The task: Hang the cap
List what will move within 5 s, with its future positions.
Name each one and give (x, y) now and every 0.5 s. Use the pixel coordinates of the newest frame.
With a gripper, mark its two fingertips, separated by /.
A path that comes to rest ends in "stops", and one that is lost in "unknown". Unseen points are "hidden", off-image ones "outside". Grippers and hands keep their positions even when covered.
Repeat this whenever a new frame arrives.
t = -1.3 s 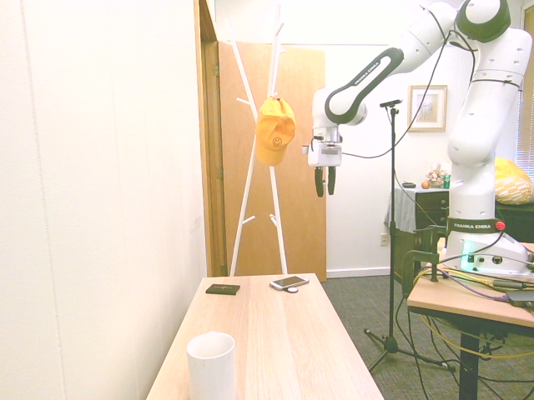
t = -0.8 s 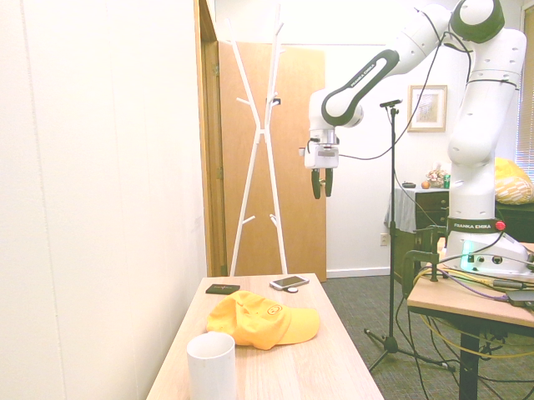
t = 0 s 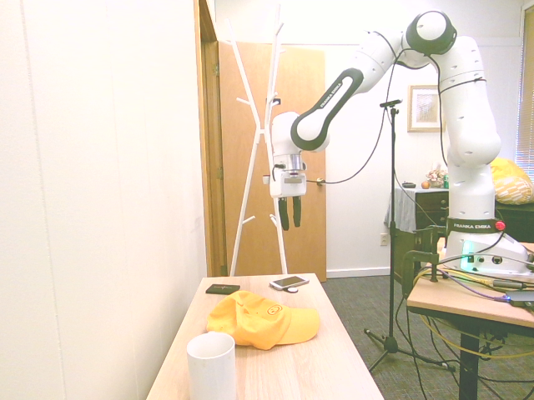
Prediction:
yellow baseball cap: (260, 321) (260, 321) (260, 321) (260, 321) (260, 322) (261, 322) (262, 322) (260, 319) (244, 292) (234, 252) (251, 221)
robot gripper: (285, 230)/(297, 227) (266, 254)/(279, 250) (246, 279)/(262, 273) (231, 300)/(249, 293) (235, 308)/(251, 300) (235, 306)/(246, 300) (241, 306)/(247, 303) (240, 303)/(243, 302) (234, 268)/(237, 267) (239, 222)/(241, 222) (255, 193)/(258, 193)

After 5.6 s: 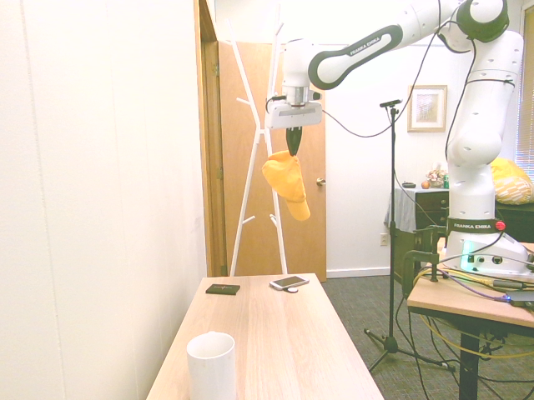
yellow baseball cap: (286, 182) (295, 160) (290, 143) (285, 129) (283, 112) (279, 117) (276, 121) (272, 126) stops
robot gripper: (292, 156)/(295, 156) (300, 135)/(303, 135) (297, 120)/(300, 120) (292, 105)/(295, 105) (290, 88)/(293, 88) (285, 95)/(288, 95) (280, 101)/(283, 101) (275, 107)/(279, 107) (276, 112)/(280, 112) (275, 116)/(281, 117) (271, 120)/(285, 120)

